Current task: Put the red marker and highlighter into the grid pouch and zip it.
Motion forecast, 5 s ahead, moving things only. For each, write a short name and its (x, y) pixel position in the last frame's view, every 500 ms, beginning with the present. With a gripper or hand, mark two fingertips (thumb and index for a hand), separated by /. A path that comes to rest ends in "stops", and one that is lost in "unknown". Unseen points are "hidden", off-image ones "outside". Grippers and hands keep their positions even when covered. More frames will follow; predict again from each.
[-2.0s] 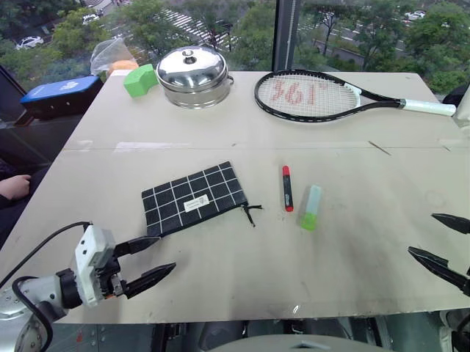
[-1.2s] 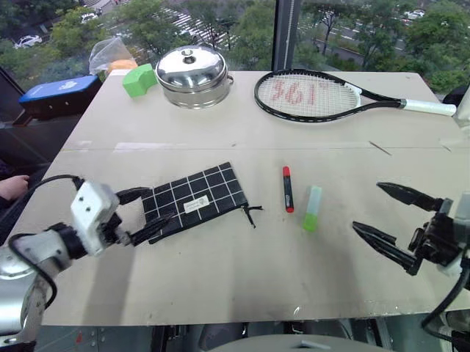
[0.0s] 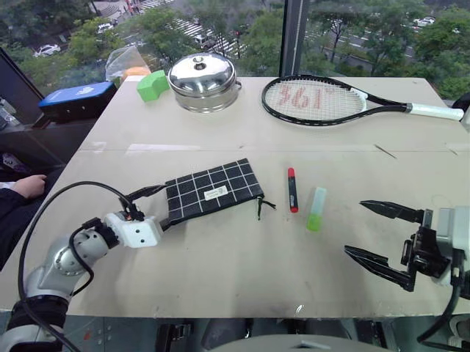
black grid pouch: (214, 191) (231, 185) (245, 177) (253, 174) (254, 174) (253, 175) (256, 170) (267, 165) (267, 172) (276, 176) (282, 179)
red marker: (292, 190) (305, 191) (307, 192) (298, 190) (293, 190) (286, 190) (286, 190) (286, 190) (289, 191) (293, 191) (297, 191)
green highlighter: (316, 209) (329, 211) (330, 213) (319, 210) (315, 209) stops
left gripper: (167, 186)/(178, 218) (192, 175)/(200, 208) (219, 189)/(220, 197) (227, 184)/(227, 189) (227, 184)/(227, 189) (226, 187)/(227, 191) (229, 180)/(231, 184) (241, 172)/(244, 177) (243, 188)/(245, 193) (252, 195)/(253, 199) (261, 197)/(262, 202)
right gripper: (359, 202)/(344, 248) (359, 200)/(342, 243) (354, 202)/(336, 245) (329, 187)/(304, 214) (310, 180)/(292, 192) (298, 180)/(295, 183) (294, 178)/(291, 181) (284, 171)/(282, 175) (295, 173)/(292, 176) (296, 177)/(294, 181) (303, 181)/(301, 185)
human hand: (46, 177)/(43, 186) (66, 166)/(63, 174) (65, 163)/(62, 172) (41, 173)/(39, 181) (33, 176)/(30, 185) stops

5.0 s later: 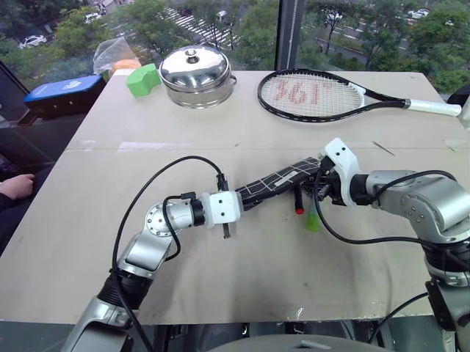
black grid pouch: (282, 179) (291, 178) (295, 177) (296, 177) (296, 177) (297, 174) (297, 174) (297, 174) (296, 177) stops
left gripper: (261, 197)/(262, 202) (265, 191)/(266, 196) (266, 186)/(267, 190) (265, 180)/(267, 184) (265, 181)/(267, 186) (269, 188)/(270, 193) (269, 187)/(270, 192) (266, 185)/(268, 190) stops
right gripper: (303, 181)/(301, 185) (287, 189)/(285, 193) (283, 190)/(281, 194) (281, 193)/(278, 197) (274, 191)/(272, 195) (282, 189)/(280, 193) (264, 190)/(261, 194) (293, 182)/(289, 188) (303, 177)/(300, 182) (309, 177)/(307, 181) (319, 181)/(317, 186)

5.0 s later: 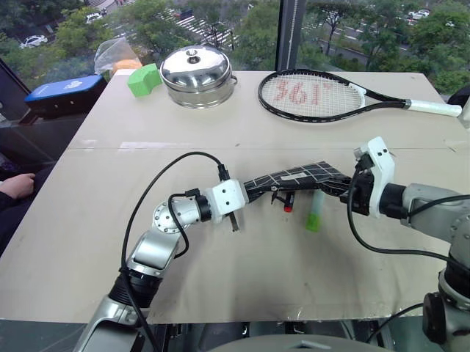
black grid pouch: (296, 178) (296, 178) (296, 176) (286, 166) (268, 156) (259, 155) (251, 154) (252, 153) (266, 161) (278, 156) (269, 159)
red marker: (292, 190) (292, 190) (291, 190) (287, 189) (285, 188) (287, 186) (290, 185) (318, 161) (295, 157) (279, 161) hidden
green highlighter: (315, 209) (315, 209) (315, 209) (315, 209) (315, 209) (313, 209) (312, 208) (331, 216) (330, 216) (330, 216) (334, 219)
left gripper: (264, 187)/(265, 191) (264, 188)/(265, 192) (264, 183)/(265, 188) (258, 175)/(260, 179) (246, 169)/(248, 173) (236, 165)/(238, 169) (226, 162)/(228, 166) (225, 161)/(227, 164) (239, 168)/(242, 172) (253, 171)/(255, 175) (239, 165)/(242, 169)
right gripper: (319, 181)/(317, 186) (322, 180)/(320, 184) (304, 179)/(302, 185) (277, 168)/(274, 182) (272, 159)/(269, 181) (280, 167)/(276, 182) (288, 176)/(283, 183) (322, 161)/(319, 165) (297, 155)/(297, 161) (276, 158)/(276, 165) (326, 173)/(303, 188)
human hand: (34, 175)/(32, 184) (34, 175)/(32, 184) (34, 176)/(31, 184) (32, 176)/(30, 185) (32, 177)/(29, 185) (30, 178)/(28, 187) (29, 179)/(26, 188) (25, 182)/(23, 191) (26, 180)/(24, 188) (27, 179)/(24, 188) (34, 175)/(32, 183)

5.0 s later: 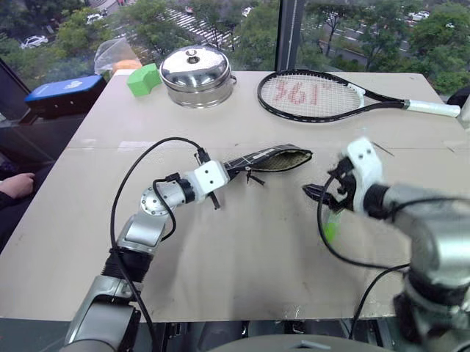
black grid pouch: (269, 159) (279, 162) (282, 164) (292, 163) (296, 160) (289, 164) (292, 168) (294, 168) (297, 167) (294, 168) (286, 162)
green highlighter: (334, 219) (330, 216) (336, 180) (311, 170) (303, 161) (300, 166) (300, 168) (301, 168) hidden hidden hidden
left gripper: (239, 165)/(242, 169) (248, 165)/(250, 169) (251, 169)/(253, 173) (265, 172)/(266, 176) (261, 168)/(264, 172) (254, 167)/(256, 172) (256, 169)/(258, 174) (257, 169)/(260, 174) (259, 171)/(261, 176) (258, 173)/(261, 177) (254, 169)/(256, 173)
right gripper: (326, 173)/(303, 188) (331, 215)/(321, 218) (344, 180)/(340, 186) (306, 167)/(304, 175) (316, 140)/(304, 170) (291, 177)/(270, 199) (268, 173)/(253, 193) (264, 173)/(250, 193) (251, 175)/(247, 186) (272, 175)/(271, 179) (345, 172)/(343, 175)

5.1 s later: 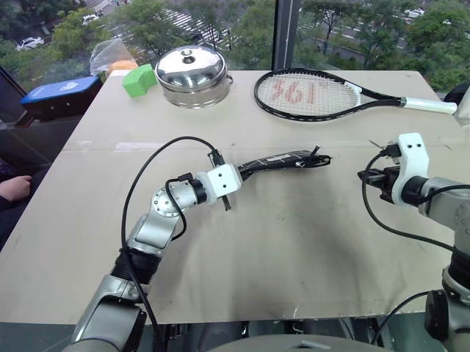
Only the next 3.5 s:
right gripper: (360, 172)/(358, 175) (330, 167)/(328, 171) (301, 163)/(299, 167) (316, 158)/(313, 162) (332, 153)/(330, 157) (336, 155)/(319, 161) (318, 150)/(316, 153) (341, 155)/(339, 158)

